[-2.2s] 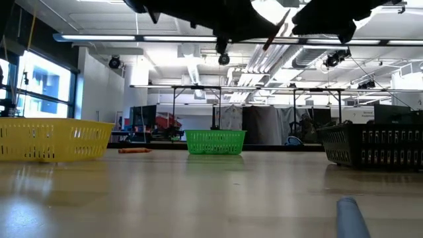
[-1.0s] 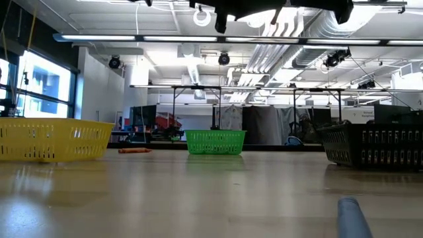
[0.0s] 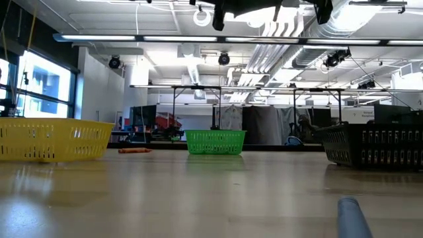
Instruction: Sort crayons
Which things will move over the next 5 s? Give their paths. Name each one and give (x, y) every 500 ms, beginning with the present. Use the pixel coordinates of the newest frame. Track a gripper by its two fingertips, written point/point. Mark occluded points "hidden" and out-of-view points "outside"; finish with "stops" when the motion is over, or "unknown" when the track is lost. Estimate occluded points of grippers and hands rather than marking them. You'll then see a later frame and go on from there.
red crayon: (279, 3) (295, 22) (383, 99) hidden hidden hidden hidden hidden hidden hidden hidden
black crayon with gray wrapper: (353, 221) (353, 221) (353, 221) (353, 221) (353, 221) (353, 221) (353, 221) (354, 221) (354, 221) (196, 195) (64, 172)
robot's left gripper: (280, 0)/outside (278, 4)/outside (274, 17)/(283, 7) (263, 50)/(272, 38) (201, 89)/(207, 71) (113, 69)/(109, 32) (190, 90)/(194, 47) (306, 149)/(348, 133) (358, 192)/outside outside (381, 228)/outside
robot's right gripper: outside (286, 12)/(286, 12) (363, 98)/(363, 99) (376, 90)/(376, 98) (398, 51)/(391, 65) outside/(415, 88) outside outside outside outside outside

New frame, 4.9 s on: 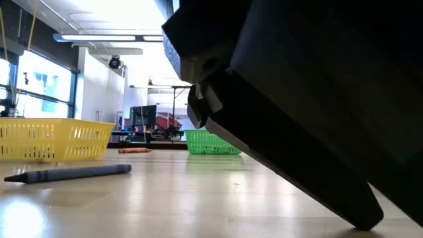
black crayon with gray wrapper: (69, 174) (46, 166) (41, 164) (36, 163) stops
robot's left gripper: (376, 231)/outside (387, 138)/outside (158, 97)/(164, 102) outside outside outside outside outside outside outside outside

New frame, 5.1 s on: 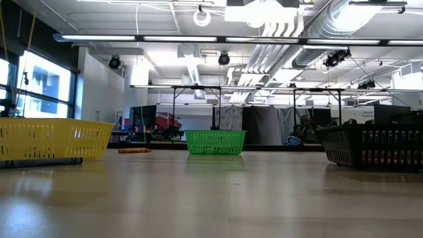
dark blue crayon: hidden hidden hidden (206, 75) hidden hidden (77, 47) (59, 86) (59, 111) (62, 115) hidden
robot's left gripper: outside outside (76, 155)/(76, 155) (209, 24)/(209, 24) outside (111, 3)/(111, 3) (64, 43)/(64, 43) (49, 89)/(49, 89) (51, 118)/(51, 118) (52, 120)/(52, 120) (50, 121)/(55, 120)
robot's right gripper: outside outside outside outside outside/(420, 28) (334, 63)/(334, 63) (341, 78)/(341, 80) stops

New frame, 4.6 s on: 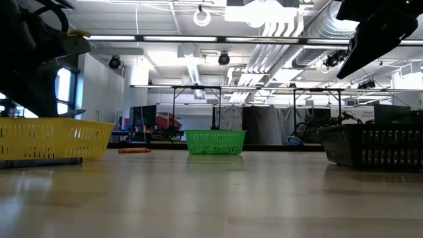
robot's left gripper: (52, 120)/(53, 120) (50, 121)/(55, 120) (72, 97)/(78, 94) (120, 30)/(126, 18) outside outside outside outside outside outside outside

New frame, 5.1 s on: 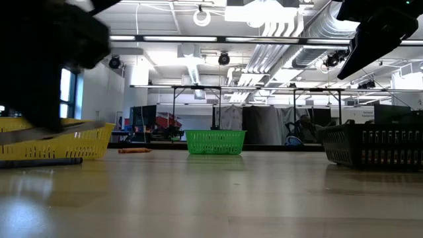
grayish brown crayon: (46, 132) (210, 83) (239, 67) (223, 83) (215, 89) hidden hidden hidden hidden hidden hidden
robot's left gripper: (48, 137)/(48, 137) (213, 83)/(213, 83) (239, 68)/(239, 68) (223, 84)/(223, 84) (216, 89)/(216, 89) (215, 104)/(215, 104) (214, 139)/(214, 139) (221, 132)/(222, 132) (223, 123)/(229, 121) (186, 79)/(191, 78) (126, 106)/(130, 106)
robot's right gripper: (340, 78)/(339, 78) (340, 78)/(339, 78) (330, 72)/(331, 72) (326, 67)/(327, 66) stops

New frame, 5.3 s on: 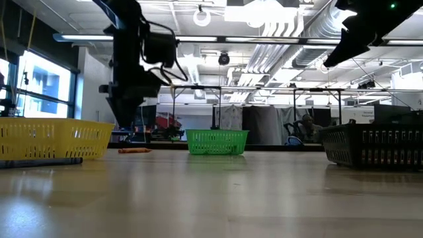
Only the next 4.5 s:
robot's left gripper: (123, 127)/(127, 128) (132, 140)/(136, 141) (132, 141)/(136, 142) (133, 141)/(137, 142) (130, 141)/(134, 142) (130, 141)/(134, 142) (125, 146)/(129, 147) (125, 155)/(129, 156) (124, 158)/(125, 158) (125, 149)/(125, 149)

